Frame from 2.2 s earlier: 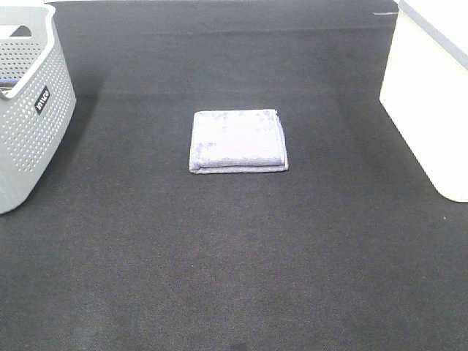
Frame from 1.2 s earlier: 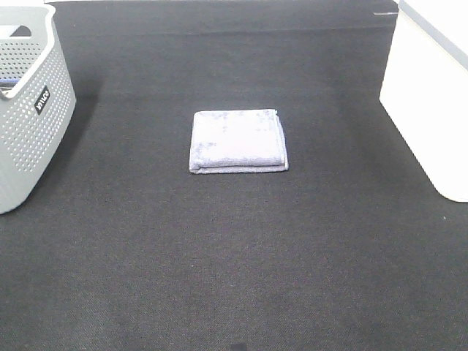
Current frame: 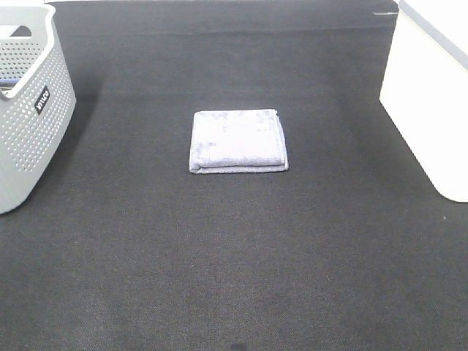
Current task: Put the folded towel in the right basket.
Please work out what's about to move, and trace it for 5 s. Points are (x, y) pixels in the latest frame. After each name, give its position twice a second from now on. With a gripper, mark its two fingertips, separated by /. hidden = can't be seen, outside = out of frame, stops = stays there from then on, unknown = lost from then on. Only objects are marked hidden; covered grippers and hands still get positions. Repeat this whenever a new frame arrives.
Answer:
black robot gripper: outside outside outside outside outside outside outside outside outside (281, 84)/(323, 84) (267, 113)/(304, 121)

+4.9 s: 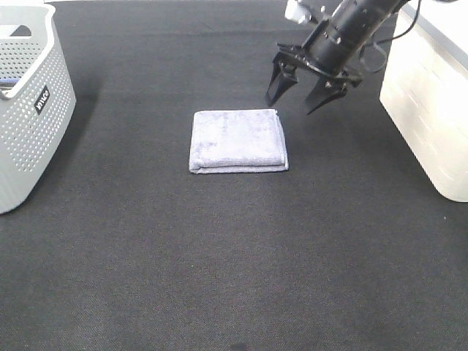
folded lavender towel: (238, 141) (238, 141) (238, 141) (237, 141) (238, 134) (263, 62) hidden hidden hidden hidden hidden
black robot gripper: (269, 105)/(307, 113) (260, 136)/(295, 145) (259, 140)/(292, 147) (260, 143)/(271, 142) (259, 123)/(268, 123) (275, 36)/(282, 36) outside outside outside outside outside

